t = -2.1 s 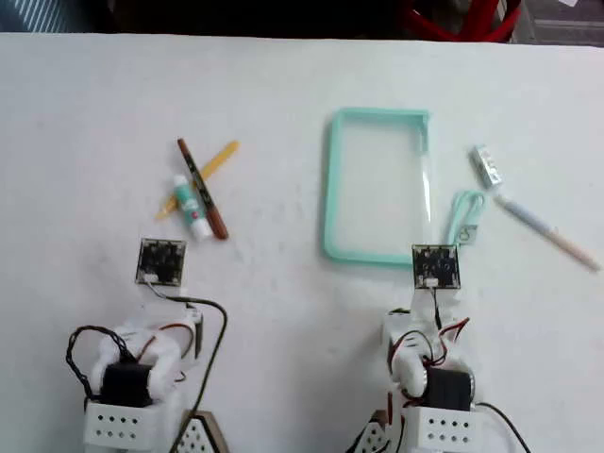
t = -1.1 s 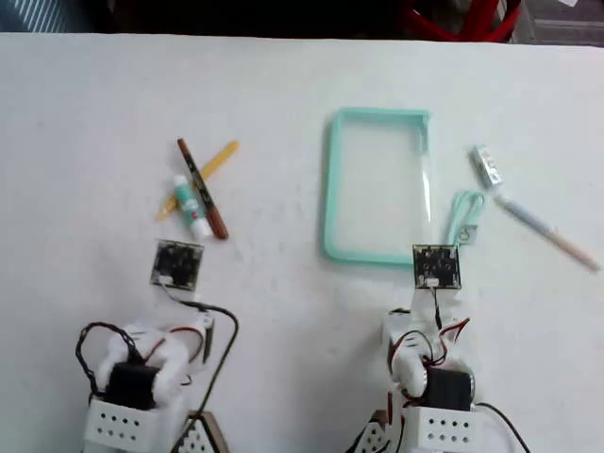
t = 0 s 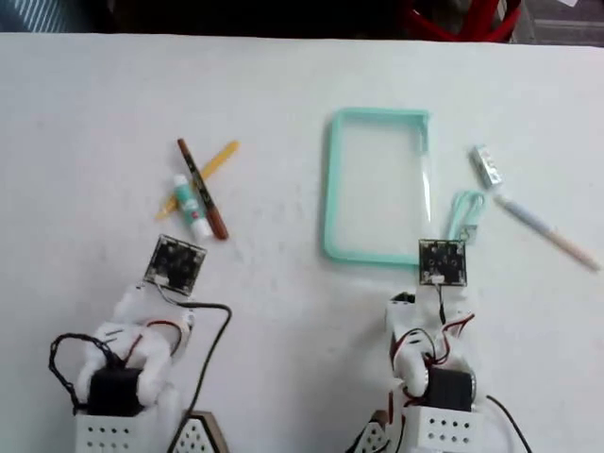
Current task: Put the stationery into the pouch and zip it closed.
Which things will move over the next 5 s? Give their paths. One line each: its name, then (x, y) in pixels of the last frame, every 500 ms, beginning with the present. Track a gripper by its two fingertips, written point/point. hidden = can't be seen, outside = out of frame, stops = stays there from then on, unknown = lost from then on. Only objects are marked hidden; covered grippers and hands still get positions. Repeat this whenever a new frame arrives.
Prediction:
left gripper: (189, 278)/(194, 281) (235, 252)/(241, 254) (274, 234)/(282, 239) (281, 249)/(302, 267) (279, 252)/(315, 276) (272, 246)/(304, 270) stops
right gripper: (429, 288)/(404, 293) (441, 274)/(421, 279) (452, 261)/(435, 267) (455, 253)/(438, 260) (456, 251)/(435, 260) (465, 249)/(438, 260) (479, 244)/(445, 249) (483, 244)/(445, 238) (477, 244)/(440, 236) (468, 245)/(433, 235) (464, 248)/(435, 239)

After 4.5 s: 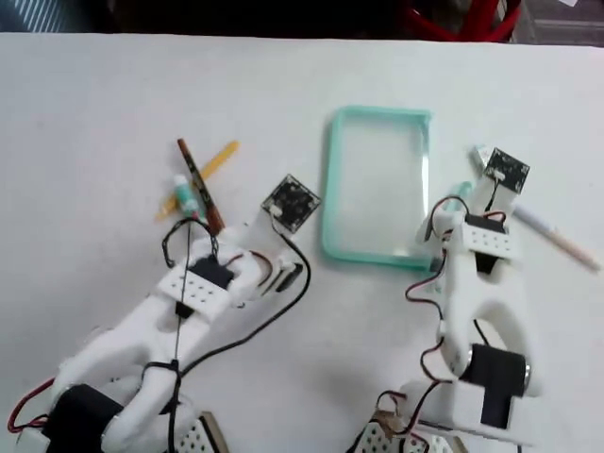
clear pouch with teal trim: (377, 186) (377, 186) (377, 186) (377, 186) (385, 187) (393, 188) (388, 198) (364, 223) (339, 247) (342, 263) (363, 240)
left gripper: (268, 245)/(303, 267) (268, 245)/(303, 267) (268, 245)/(303, 267) (268, 245)/(303, 267) (286, 251)/(321, 284) (306, 258)/(340, 302) (311, 260)/(347, 311) (293, 255)/(334, 307) (274, 250)/(321, 302) (278, 239)/(326, 286) (286, 242)/(332, 284)
right gripper: (468, 245)/(433, 235) (464, 248)/(435, 239) (459, 250)/(437, 242) (454, 252)/(442, 247) (469, 220)/(459, 216) (485, 186)/(476, 183) (480, 155)/(469, 155) (442, 131)/(425, 133) (403, 107)/(381, 111) (389, 105)/(366, 110) (452, 103)/(430, 104)

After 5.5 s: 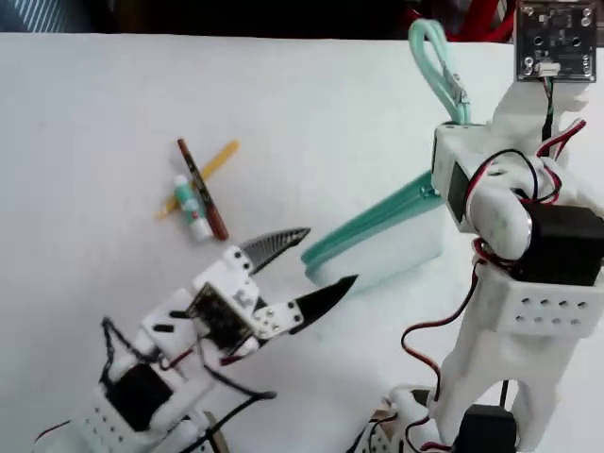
clear pouch with teal trim: (378, 235) (380, 237) (408, 238) (415, 231) (413, 231) (379, 225) (364, 198) (363, 200) (364, 200) (369, 203) (374, 206)
left gripper: (311, 228)/(359, 275) (327, 224)/(379, 268) (371, 213)/(420, 253) (380, 210)/(416, 236) (387, 218)/(407, 228) (344, 212)/(353, 227) (332, 205)/(346, 211) (332, 208)/(346, 213) (332, 208)/(346, 213) (336, 209)/(358, 223) (349, 204)/(376, 221)
right gripper: (473, 132)/(461, 131) (478, 137)/(465, 136) (492, 167)/(481, 164) (501, 163)/(491, 160) (501, 163)/(491, 160) (505, 157)/(460, 149) (511, 157)/(462, 155) (479, 139)/(436, 118) (459, 143)/(427, 120) (449, 144)/(431, 130) (449, 146)/(439, 139)

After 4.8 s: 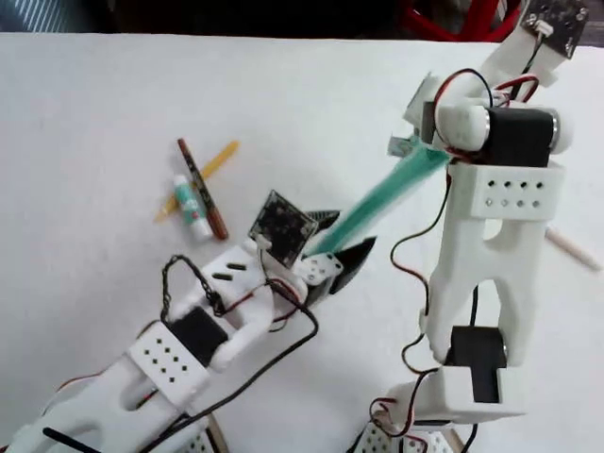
clear pouch with teal trim: (376, 208) (373, 203) (344, 207) (320, 218) (316, 237) stops
left gripper: (341, 211)/(377, 237) (361, 193)/(375, 198) (330, 191)/(347, 195) (315, 190)/(331, 193) (334, 188)/(347, 194) (348, 189)/(359, 197) (349, 190)/(361, 197) (346, 188)/(358, 196) (343, 186)/(354, 193) stops
right gripper: (448, 146)/(438, 140) (451, 144)/(441, 138) (430, 147)/(421, 141) (415, 156)/(406, 151) (417, 161)/(398, 154) (454, 157)/(420, 144) (452, 171)/(415, 160) (437, 172)/(401, 159) (421, 168)/(388, 152) (412, 165)/(385, 152) (407, 164)/(390, 156)

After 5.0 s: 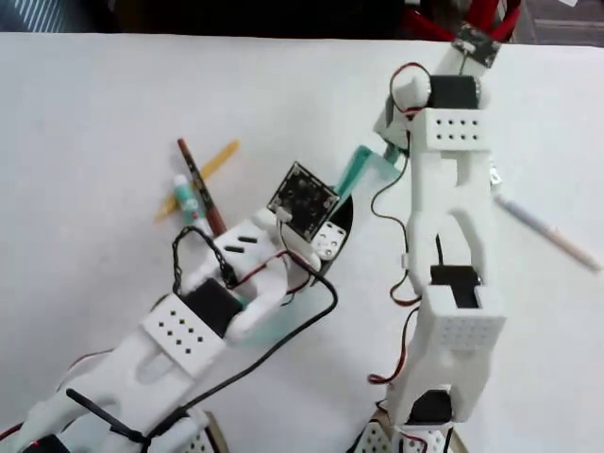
clear pouch with teal trim: (319, 241) (318, 241) (318, 242) (321, 242) (323, 250) (325, 258) (327, 267) (326, 277) (324, 287) (320, 293) (316, 293)
left gripper: (342, 186)/(352, 194) (341, 187)/(352, 194) (341, 187)/(352, 193) (347, 190)/(357, 199) (357, 199)/(366, 209) (369, 210)/(376, 220) (380, 221)/(386, 231) (383, 236)/(388, 246) (385, 251)/(390, 261) (383, 265)/(388, 274) (379, 265)/(384, 275)
right gripper: (407, 164)/(390, 156) (422, 147)/(399, 132) (445, 151)/(414, 133) (494, 169)/(462, 158) (478, 176)/(447, 171) (444, 179)/(413, 179) (410, 182)/(379, 187) (410, 197)/(380, 198) (411, 212)/(382, 209) (404, 229)/(380, 225) (397, 252)/(380, 251)

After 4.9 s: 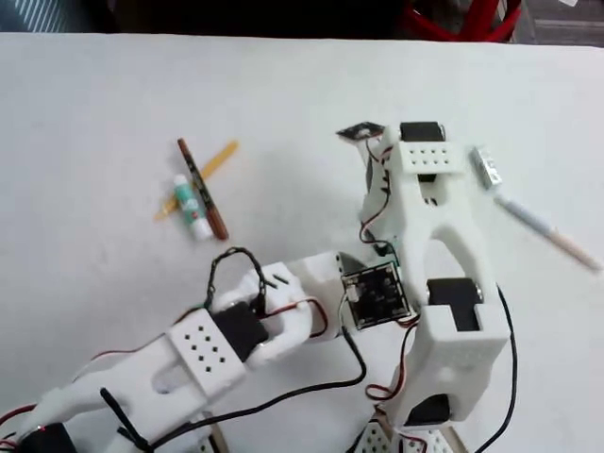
clear pouch with teal trim: (318, 293) (309, 289) (314, 289) (337, 276) (354, 265) (357, 257) (349, 251) (343, 242) (337, 231) (336, 214) (338, 193)
left gripper: (380, 266)/(385, 276) (373, 261)/(378, 271) (375, 259)/(380, 268) (389, 249)/(393, 258) (403, 243)/(406, 252) (404, 235)/(408, 244) (394, 227)/(399, 237) (382, 215)/(387, 224) (370, 202)/(376, 211) (359, 189)/(366, 198) (348, 177)/(357, 186)
right gripper: (398, 252)/(380, 251) (390, 250)/(378, 249) (393, 241)/(383, 239) (409, 234)/(399, 231) (436, 226)/(425, 223) (456, 203)/(446, 200) (448, 193)/(438, 192) (446, 160)/(436, 159) (447, 118)/(437, 119) (486, 110)/(468, 107) (551, 125)/(518, 115)

